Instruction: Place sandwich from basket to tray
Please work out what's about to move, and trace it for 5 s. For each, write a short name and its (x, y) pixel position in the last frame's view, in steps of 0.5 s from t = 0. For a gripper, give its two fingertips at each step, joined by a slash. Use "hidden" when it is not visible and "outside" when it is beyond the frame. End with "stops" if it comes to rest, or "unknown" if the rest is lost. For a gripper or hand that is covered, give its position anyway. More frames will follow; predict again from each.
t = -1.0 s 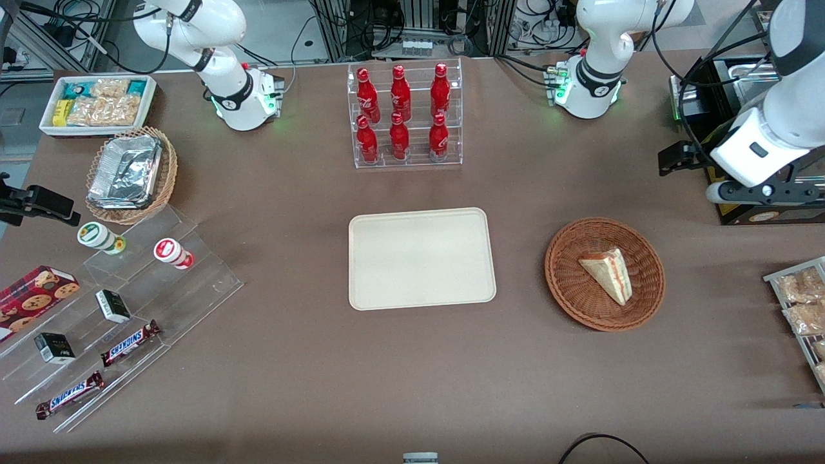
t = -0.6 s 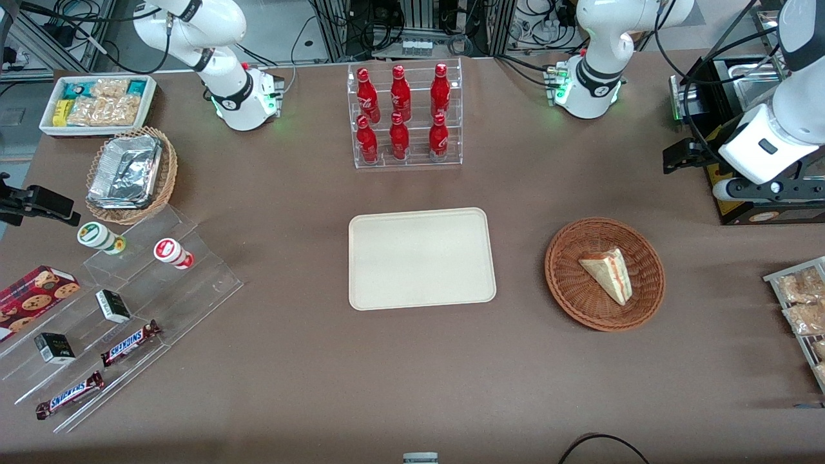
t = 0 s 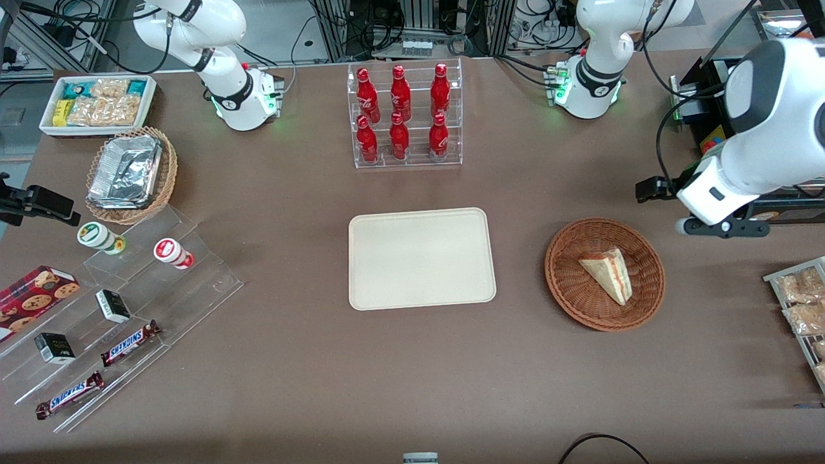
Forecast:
triangular sandwich: (608, 275) (608, 275) (608, 275) (608, 275) (608, 275) (608, 275) (608, 275) (594, 267) (536, 262) (494, 261) (457, 260)
gripper: (640, 199)/(686, 200) (616, 227)/(656, 228) (612, 244)/(648, 236) (608, 261)/(633, 237) (605, 271)/(628, 246) (598, 276)/(620, 252) (598, 268)/(613, 254) (597, 254)/(603, 250) (533, 239)/(540, 237) (460, 240)/(467, 239) (419, 239)/(425, 238)

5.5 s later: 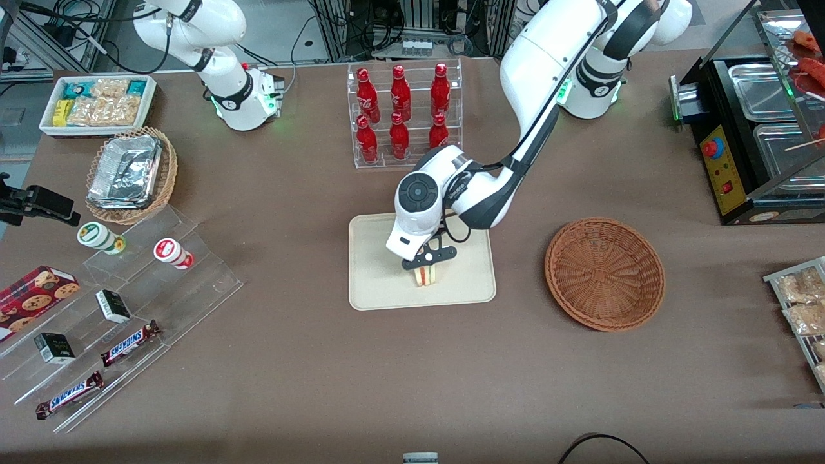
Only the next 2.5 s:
gripper: (417, 243)/(423, 241) (413, 244)/(429, 239) (402, 238)/(437, 227) (437, 226)/(478, 221) (521, 224)/(566, 224) (608, 196)/(657, 205)

